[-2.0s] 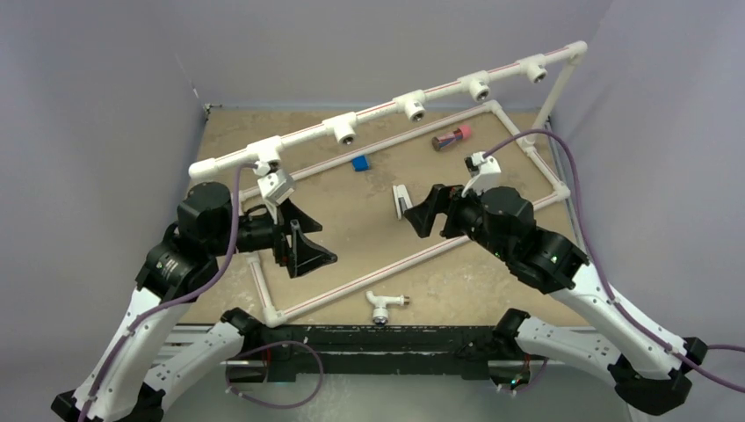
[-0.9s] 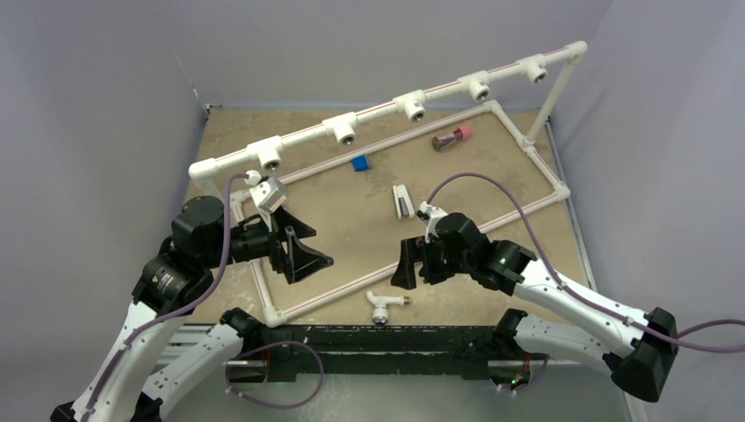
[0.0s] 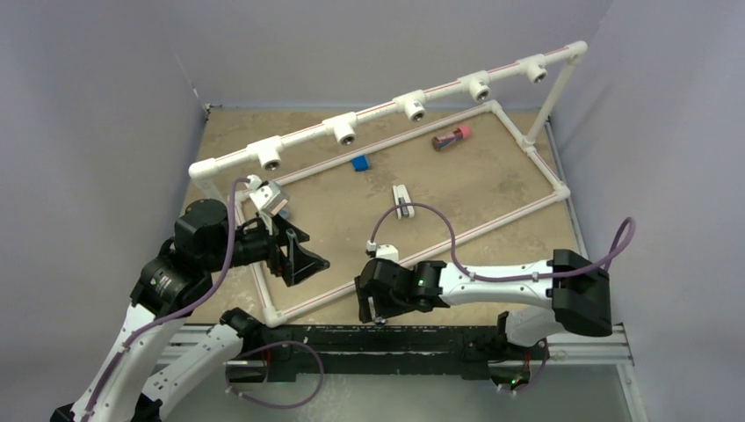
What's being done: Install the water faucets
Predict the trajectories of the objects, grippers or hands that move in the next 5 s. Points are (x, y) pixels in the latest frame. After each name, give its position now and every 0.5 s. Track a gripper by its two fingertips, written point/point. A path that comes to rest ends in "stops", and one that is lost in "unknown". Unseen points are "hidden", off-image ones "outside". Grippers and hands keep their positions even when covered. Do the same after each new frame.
white faucet with chrome knob: (384, 305) (384, 305) (384, 305) (378, 301) (357, 299) (345, 306) (344, 313) (345, 314) (345, 315) (345, 315) (343, 303)
robot's left gripper: (312, 236)/(329, 259) (310, 238)/(327, 261) (310, 238)/(327, 261) (312, 236)/(330, 258) (310, 231)/(331, 248) (316, 249)/(335, 262) (333, 279)/(343, 288) (336, 300)/(340, 304) (338, 307)/(338, 308) (337, 308)/(338, 310) (337, 296)/(339, 298)
robot's right gripper: (363, 317)/(390, 310) (368, 316)/(390, 312) (373, 315)/(387, 313) (373, 314)/(387, 309) (356, 315)/(364, 303) (354, 322)/(352, 305) (357, 321)/(349, 305) (356, 319)/(346, 304) (359, 322)/(349, 307) (362, 331)/(349, 298) (364, 306)/(373, 265)

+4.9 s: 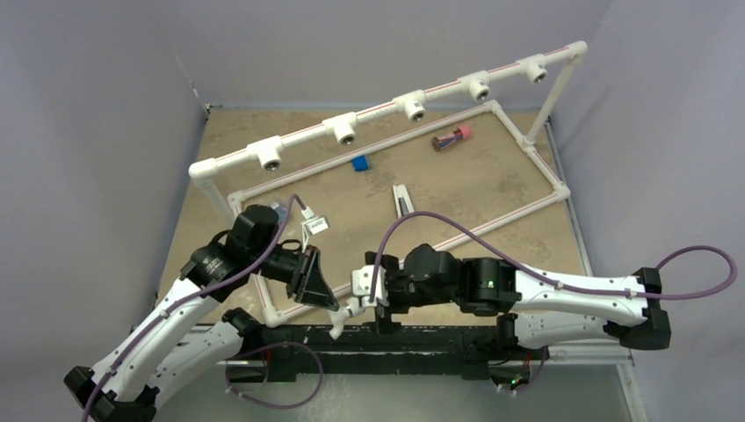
white faucet with chrome knob: (345, 314) (338, 277) (333, 257) (330, 252) (324, 251) (319, 249) (318, 245) (330, 234) (345, 210) (339, 193) (325, 184)
robot's left gripper: (337, 302)/(339, 304) (331, 270)/(333, 272) (322, 247)/(324, 251) (318, 248)/(316, 252) (307, 250)/(304, 256) (305, 247)/(302, 254) (302, 245)/(299, 251) (294, 223)/(292, 239) (285, 177)/(300, 185) (234, 127)/(237, 127) (220, 99)/(220, 99)
robot's right gripper: (364, 322)/(361, 278) (364, 301)/(382, 270) (349, 301)/(361, 278) (333, 283)/(339, 262) (325, 274)/(326, 255) (319, 270)/(320, 257) (318, 261)/(319, 258) (325, 253)/(326, 250) (359, 219)/(362, 215) (347, 207)/(352, 203) (332, 197)/(336, 193)

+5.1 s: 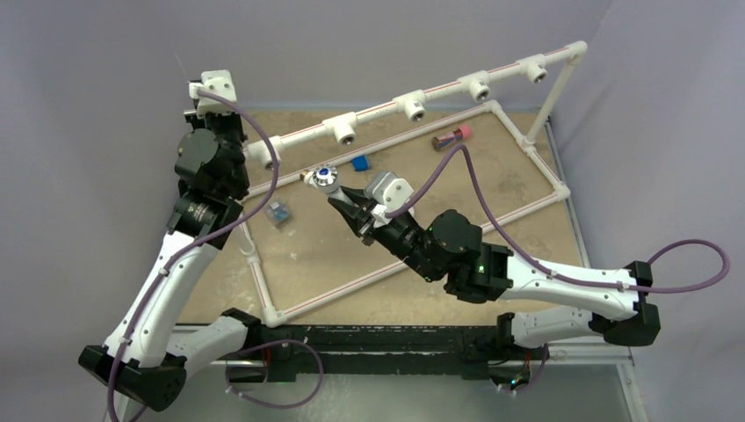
white faucet with chrome knob: (325, 183) (317, 182) (302, 194) (294, 199) (283, 191) (273, 194) (274, 191) (275, 186) stops
robot's left gripper: (214, 99)/(214, 99) (206, 106)/(206, 106) (218, 117)/(218, 117) (220, 117)/(220, 117) stops
robot's right gripper: (331, 197)/(335, 192) (324, 196)/(328, 191) (312, 206)/(315, 200) (301, 211)/(305, 207) (290, 200)/(294, 197) (278, 205)/(282, 201) (282, 201)/(286, 197) (284, 196)/(288, 193) (279, 195)/(285, 192) stops

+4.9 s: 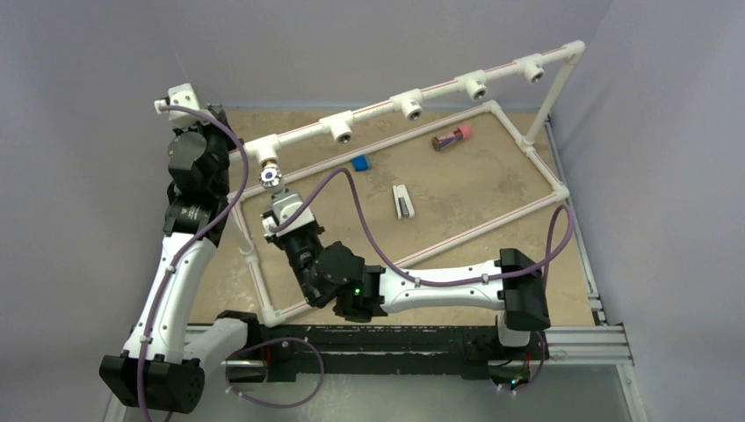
white faucet with chrome knob: (272, 182) (277, 184) (282, 186) (282, 189) stops
robot's right gripper: (274, 193)/(280, 190) (276, 193)/(282, 191) (275, 193)/(280, 194) (273, 196)/(276, 197) (271, 196)/(273, 199) (262, 193)/(268, 203) (290, 207)/(303, 213) (307, 217)/(336, 190) (301, 238)/(312, 200) (282, 233)/(280, 213) (273, 206)/(272, 188)

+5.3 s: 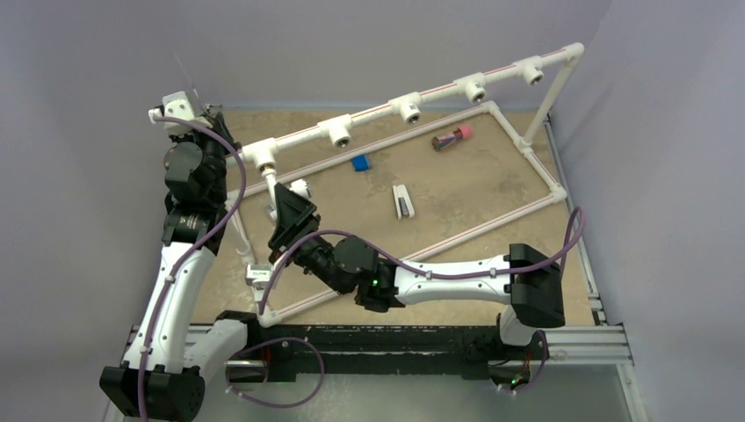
white faucet with chrome knob: (284, 194) (284, 196) (275, 198) (269, 199) (268, 198) (268, 199) stops
robot's right gripper: (273, 200)/(273, 189) (273, 197)/(275, 192) (269, 199)/(278, 193) (266, 195)/(274, 195) (269, 195)/(272, 197) (271, 188)/(277, 197) (290, 189)/(298, 197) (308, 185)/(331, 173) (297, 212)/(315, 173) (301, 224)/(294, 203) (291, 219)/(276, 210)

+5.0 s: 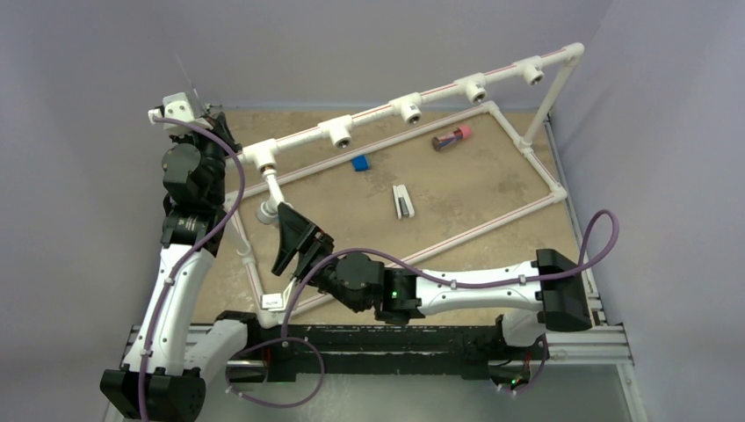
robot's right gripper: (292, 219)/(278, 209) (276, 217)/(260, 209) (274, 209)/(263, 203) (266, 201)/(265, 200) (264, 198)/(268, 193) (274, 195)/(281, 191) (285, 195)/(288, 195) (302, 209)/(315, 206) (296, 219)/(318, 195) (293, 231)/(307, 191) (286, 225)/(277, 208)

